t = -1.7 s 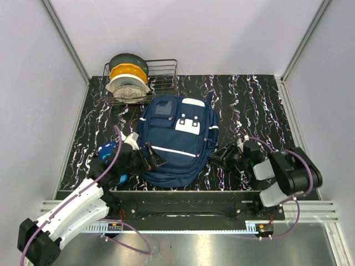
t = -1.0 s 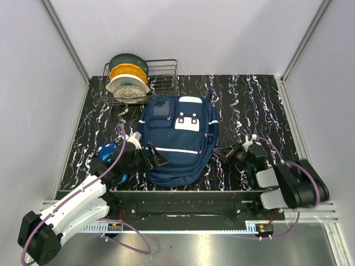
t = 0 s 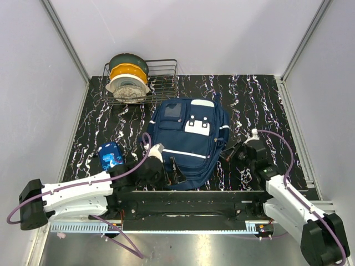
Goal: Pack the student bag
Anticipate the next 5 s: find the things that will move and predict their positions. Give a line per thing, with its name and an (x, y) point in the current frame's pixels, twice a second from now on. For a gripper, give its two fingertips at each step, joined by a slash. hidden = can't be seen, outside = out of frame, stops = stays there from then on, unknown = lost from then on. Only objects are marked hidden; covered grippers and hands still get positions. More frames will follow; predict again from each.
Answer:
robot's left gripper: (170, 182)/(185, 179) (165, 183)/(180, 177) (164, 175)/(166, 174) (157, 169)/(157, 169) (154, 166)/(154, 166) (152, 165)/(153, 165) stops
robot's right gripper: (220, 154)/(220, 154) (212, 158)/(212, 158) (206, 162)/(206, 162) (209, 166)/(215, 168) (199, 174)/(206, 172) (196, 174)/(201, 172) (195, 177)/(202, 174) (197, 176)/(204, 174) (199, 172)/(202, 171) stops

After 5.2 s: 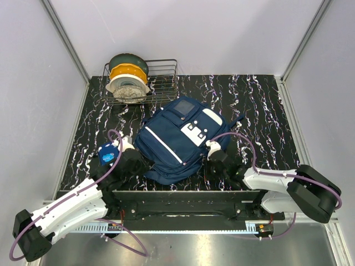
robot's left gripper: (152, 163)/(152, 162) (151, 160)/(151, 160) (150, 160)/(151, 160) (148, 159)/(149, 158) (148, 160)/(149, 159) (147, 159)/(148, 159) (147, 159)/(148, 158) (149, 159)/(150, 159) (149, 159)/(150, 159) (143, 160)/(156, 155) (142, 153)/(155, 149)
robot's right gripper: (199, 172)/(199, 172) (209, 170)/(209, 170) (204, 164)/(211, 163) (207, 152)/(216, 150) (199, 158)/(207, 154) (198, 158)/(202, 156) (197, 160)/(197, 160) (184, 170)/(184, 170) (171, 176)/(171, 176) (167, 172)/(177, 167) (183, 160)/(194, 163)

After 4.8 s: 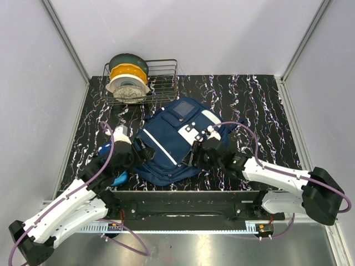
navy blue backpack: (180, 140) (180, 140) (180, 140) (180, 140) (180, 140) (180, 140) (182, 139) (185, 136) (189, 133) (186, 132) (183, 131)
robot's left gripper: (141, 155)/(154, 150) (155, 163)/(170, 162) (164, 172)/(179, 173) (165, 175)/(179, 175) (157, 169)/(170, 166) (147, 167)/(161, 164) (142, 166)/(157, 162) (142, 166)/(158, 163) (157, 165)/(174, 163) (166, 169)/(180, 167) (165, 162)/(178, 159)
robot's right gripper: (183, 160)/(194, 163) (180, 157)/(190, 161) (182, 157)/(190, 161) (182, 158)/(190, 161) (179, 165)/(187, 167) (170, 175)/(180, 172) (183, 150)/(196, 155) (183, 147)/(183, 147) (204, 135)/(204, 135) (191, 129)/(191, 129) (189, 129)/(189, 129)

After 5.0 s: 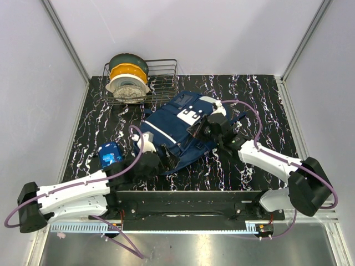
robot's left gripper: (165, 162)/(178, 158) (170, 164)/(183, 159) (168, 162)/(177, 156) (167, 164)/(172, 161) (166, 163)/(177, 156) (167, 161)/(178, 154) (169, 162)/(181, 155) (171, 162)/(184, 155) (173, 163)/(183, 157) (168, 161)/(173, 157) (165, 159)/(167, 158)
robot's right gripper: (189, 129)/(189, 129) (189, 131)/(189, 131) (188, 133)/(188, 133) (189, 134)/(189, 134) (188, 134)/(188, 134) (189, 133)/(189, 133) (191, 133)/(191, 133) (191, 134)/(191, 134) (191, 135)/(191, 135) (191, 137)/(191, 137) (192, 138)/(192, 138)

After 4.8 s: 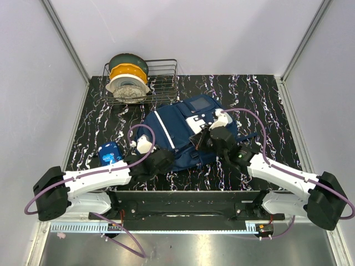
robot's left gripper: (166, 161)/(169, 158) (158, 162)/(168, 155) (164, 159)/(173, 153) (169, 158)/(175, 155) (171, 160)/(179, 155) (176, 160)/(177, 160) (170, 162)/(178, 157) (172, 162)/(178, 157) (168, 163)/(175, 157) (159, 163)/(170, 154) (163, 162)/(173, 153)

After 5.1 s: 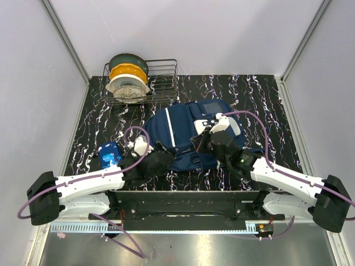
robot's left gripper: (163, 161)/(173, 152) (165, 161)/(177, 153) (163, 163)/(174, 156) (157, 156)/(169, 150) (148, 154)/(162, 148) (145, 152)/(159, 146) (143, 152)/(157, 146) (142, 153)/(156, 147) stops
robot's right gripper: (192, 139)/(192, 139) (193, 140)/(193, 140) (193, 139)/(193, 139) (202, 137)/(202, 137) (198, 149)/(206, 150) (183, 171)/(189, 168) (179, 162)/(184, 159) (181, 164)/(186, 161) (181, 165)/(187, 162) (178, 164)/(185, 161) (178, 158)/(178, 158)

